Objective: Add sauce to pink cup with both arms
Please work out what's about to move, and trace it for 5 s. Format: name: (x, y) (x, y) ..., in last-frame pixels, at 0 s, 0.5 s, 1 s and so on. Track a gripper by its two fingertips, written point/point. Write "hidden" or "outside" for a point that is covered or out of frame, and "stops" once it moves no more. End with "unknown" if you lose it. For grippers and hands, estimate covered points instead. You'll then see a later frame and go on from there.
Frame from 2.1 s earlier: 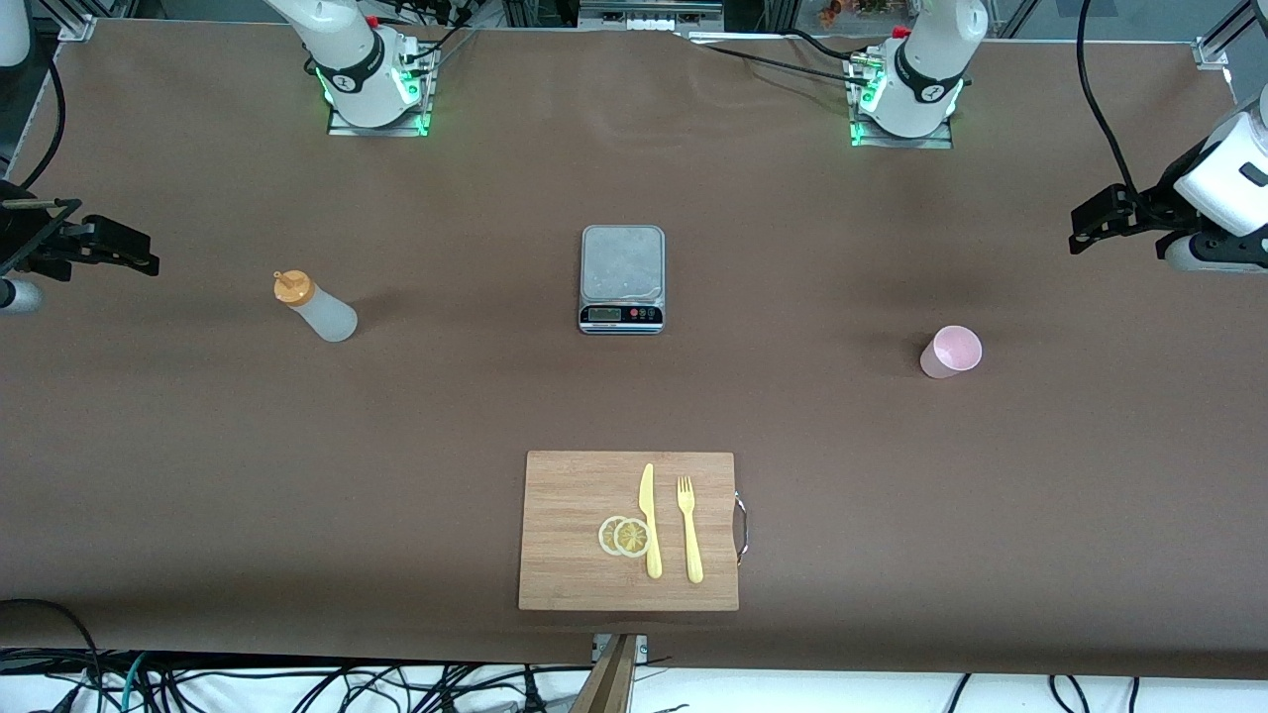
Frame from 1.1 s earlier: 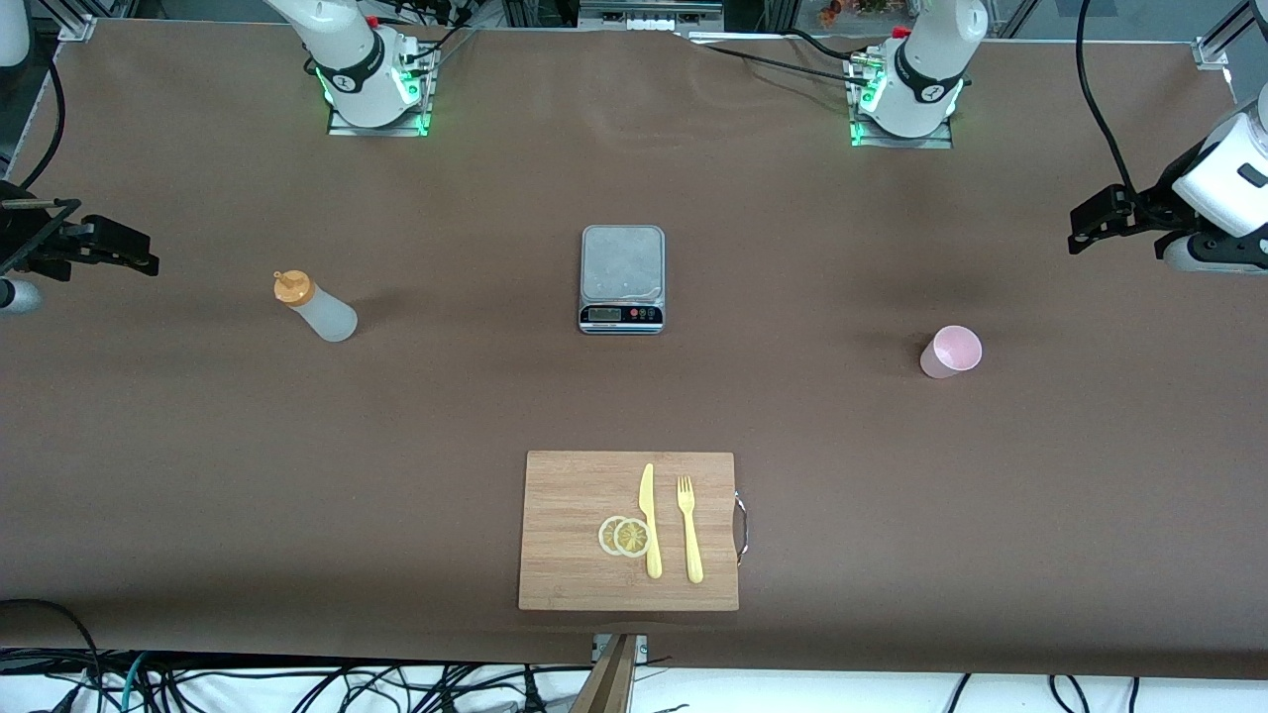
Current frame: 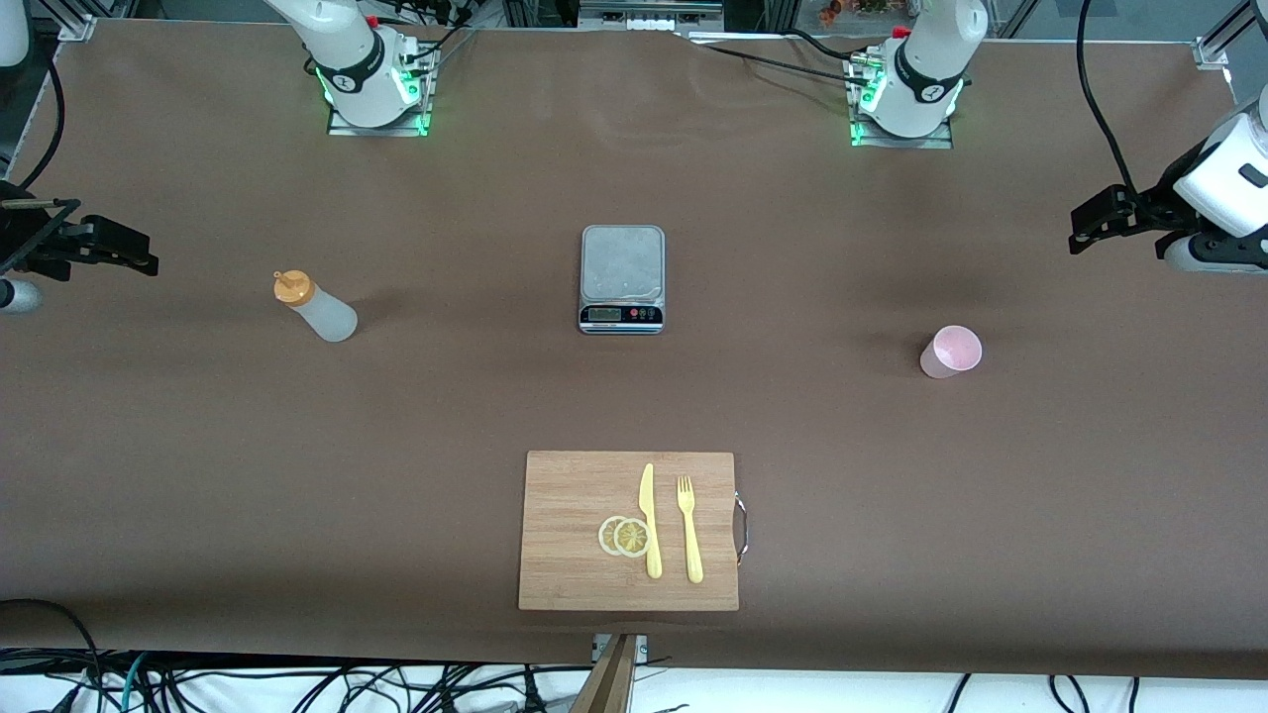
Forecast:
robot's left gripper: (1076, 244)/(1158, 246) (1076, 244)/(1158, 246) (1076, 244)/(1158, 246) (1077, 245)/(1159, 247) (1072, 247)/(1153, 249) (1026, 286)/(1097, 288) (975, 320)/(1035, 323) (962, 333)/(1017, 335) (959, 338)/(1013, 340) (959, 340)/(995, 341) (974, 342)/(976, 342)

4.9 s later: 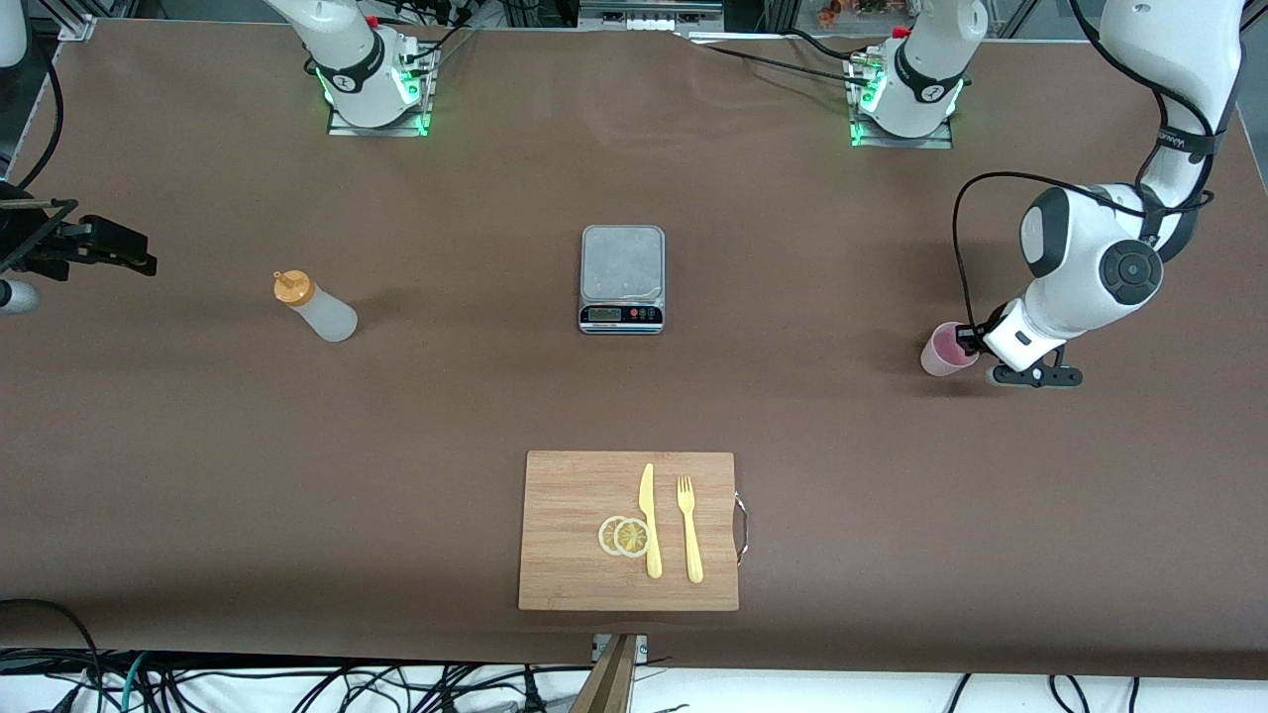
pink cup: (949, 349) (913, 347) (804, 309) (702, 262) (626, 233) (627, 243) stops
robot's left gripper: (973, 341)/(977, 342) (938, 340)/(940, 341) (830, 305)/(832, 305) (710, 247)/(712, 247) (648, 223)/(650, 223) (642, 232)/(644, 232) (645, 243)/(652, 242) (626, 248)/(667, 243) (723, 268)/(780, 254) (881, 263)/(949, 260) (1005, 274)/(1076, 278)
robot's right gripper: (67, 272)/(149, 268) (67, 272)/(148, 268) (65, 272)/(146, 268) (66, 272)/(147, 268) (77, 277)/(156, 273) (61, 275)/(137, 275) (35, 271)/(108, 262) (42, 288)/(100, 254) (136, 308)/(155, 258) (191, 301)/(193, 247) (229, 287)/(228, 233)

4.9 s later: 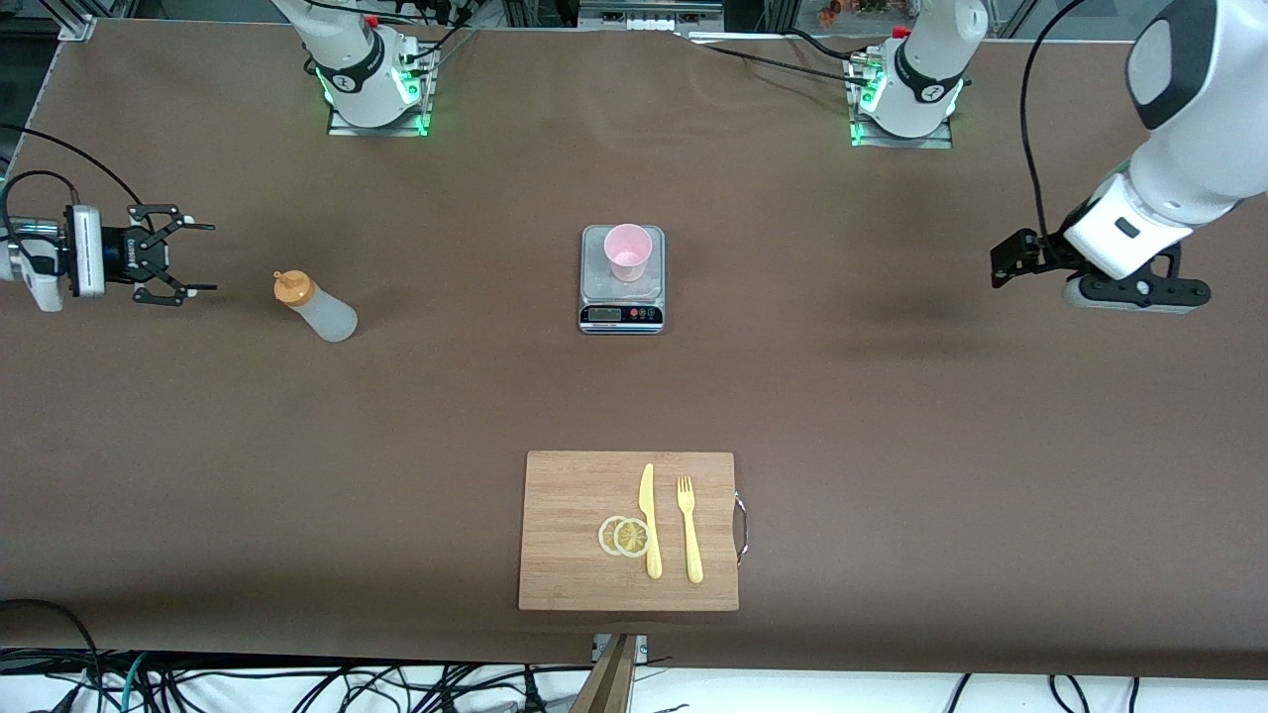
sauce bottle with orange cap: (317, 307) (317, 307) (317, 307) (317, 307) (317, 307) (327, 309) (335, 317) (324, 342) (372, 348) (422, 343) (483, 316)
robot's left gripper: (993, 277)/(1063, 281) (1007, 264)/(1080, 268) stops
robot's right gripper: (215, 285)/(213, 230) (257, 302)/(259, 250) (273, 322)/(279, 270) (293, 330)/(298, 279) (313, 336)/(317, 286) (341, 339)/(342, 289) (363, 325)/(363, 304) (347, 354)/(348, 334) (385, 365)/(386, 346) (431, 357)/(431, 337) (491, 332)/(489, 312)

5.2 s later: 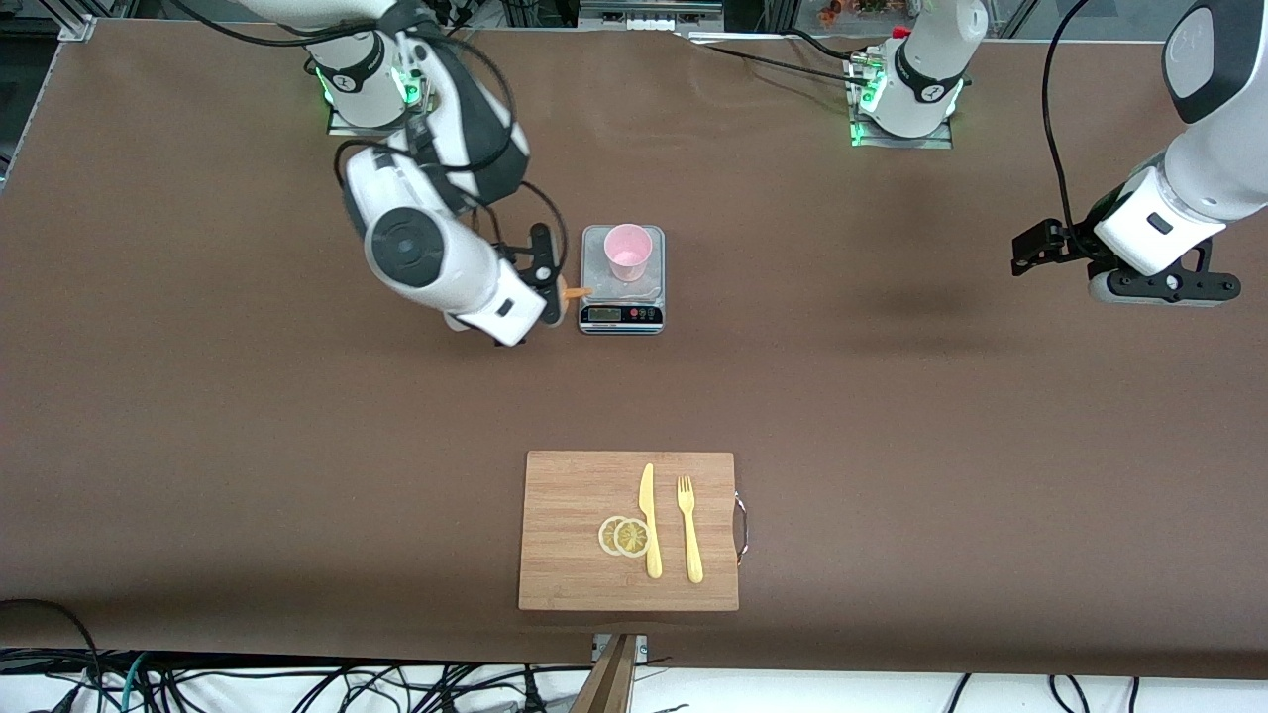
sauce bottle with orange cap: (513, 301) (528, 291) (543, 281) (547, 277) (550, 275) (552, 275) (553, 274) stops
robot's right gripper: (517, 316)/(516, 297) (539, 303)/(535, 285) (547, 297)/(542, 280) (547, 295)/(541, 278) stops

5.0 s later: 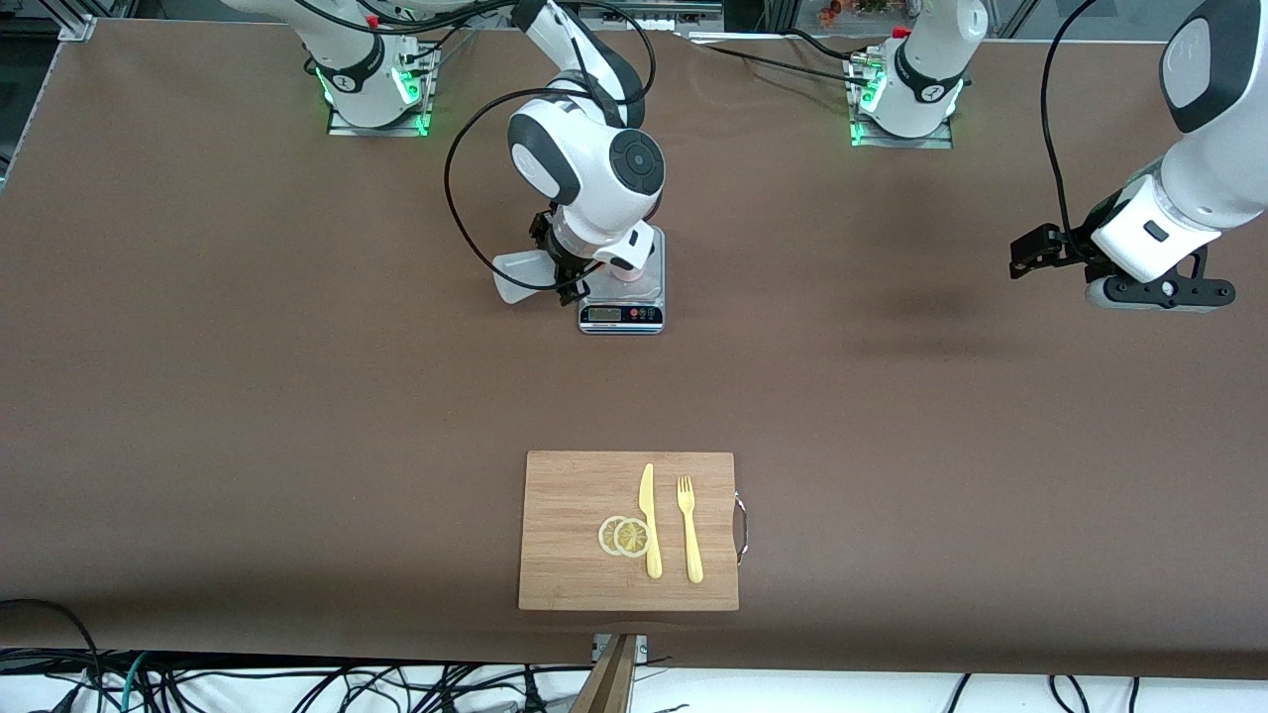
sauce bottle with orange cap: (555, 265) (559, 261) (558, 262) (554, 266) (549, 272) (526, 287) (485, 319) (443, 337) (404, 346) (364, 355) (351, 355)
robot's right gripper: (548, 286)/(541, 270) (552, 283)/(545, 267) (552, 283)/(544, 267) (546, 286)/(539, 269) (549, 287)/(542, 271) (542, 301)/(535, 284) (495, 330)/(488, 313) (446, 359)/(439, 342) (410, 374)/(404, 357) (391, 371)/(387, 354) (382, 365)/(380, 349)

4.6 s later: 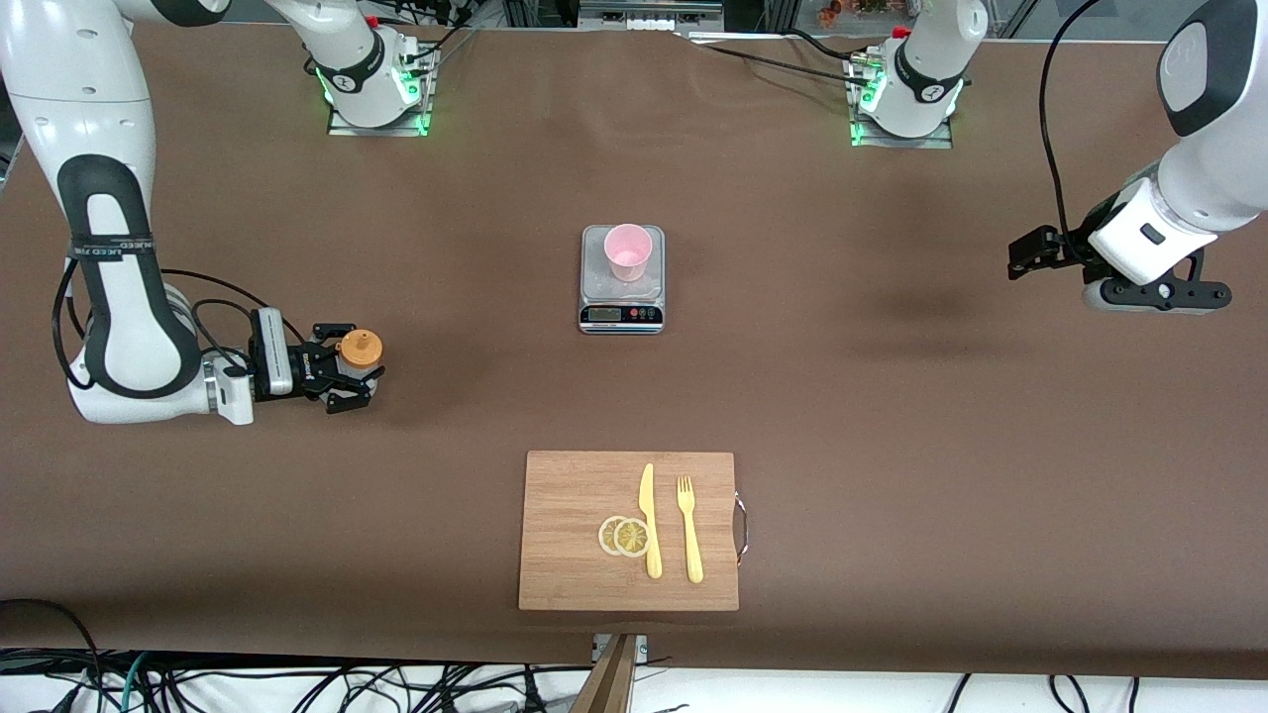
robot's right gripper: (390, 370)/(387, 354) (381, 364)/(378, 348) (372, 358)/(371, 342) (365, 356)/(364, 340) (365, 357)/(365, 340) (341, 377)/(343, 327) (286, 384)/(293, 333) (211, 404)/(222, 348) (203, 427)/(211, 368) (228, 430)/(246, 376) (228, 398)/(271, 357)

